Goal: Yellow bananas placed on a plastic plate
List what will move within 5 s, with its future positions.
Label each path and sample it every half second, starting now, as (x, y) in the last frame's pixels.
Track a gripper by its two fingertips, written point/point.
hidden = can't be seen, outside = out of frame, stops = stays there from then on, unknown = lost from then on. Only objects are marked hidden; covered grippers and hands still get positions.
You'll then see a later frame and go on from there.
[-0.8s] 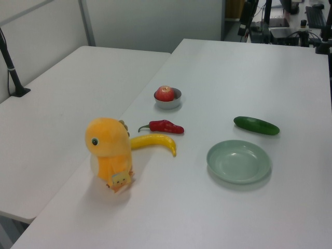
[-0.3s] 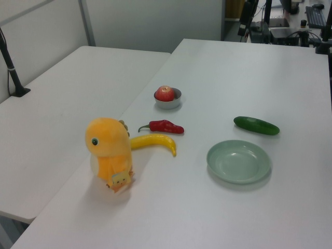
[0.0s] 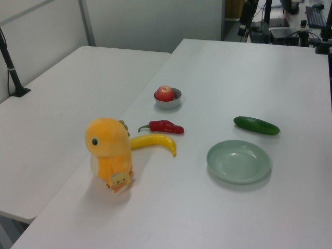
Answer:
yellow banana: (151, 141) (151, 141) (151, 141) (151, 141) (151, 141) (151, 141) (151, 141) (152, 141) (149, 133) (157, 112) (186, 95)
gripper: (246, 29)/(241, 36) (241, 38)/(236, 45) (212, 46)/(205, 53) (182, 76)/(172, 85) (169, 104)/(158, 115) (166, 119)/(156, 131) (165, 130)/(156, 143) (163, 137)/(159, 144) (161, 137)/(158, 142) (165, 108)/(161, 113) (197, 89)/(194, 94)

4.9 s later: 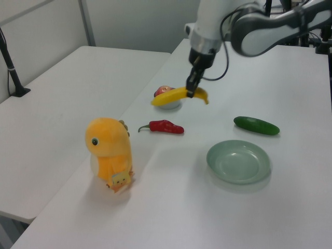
yellow banana: (181, 94) (219, 100) (244, 114) (244, 137) (241, 145) (240, 149) (240, 153) stops
gripper: (193, 91)/(190, 96) (233, 88)/(231, 93) (258, 108)/(256, 113) (258, 138)/(254, 143) (254, 142)/(249, 147) (257, 137)/(245, 147) (260, 129)/(244, 142) (254, 95)/(233, 105) (252, 53)/(230, 59) (261, 32)/(246, 38) (251, 28)/(246, 34)

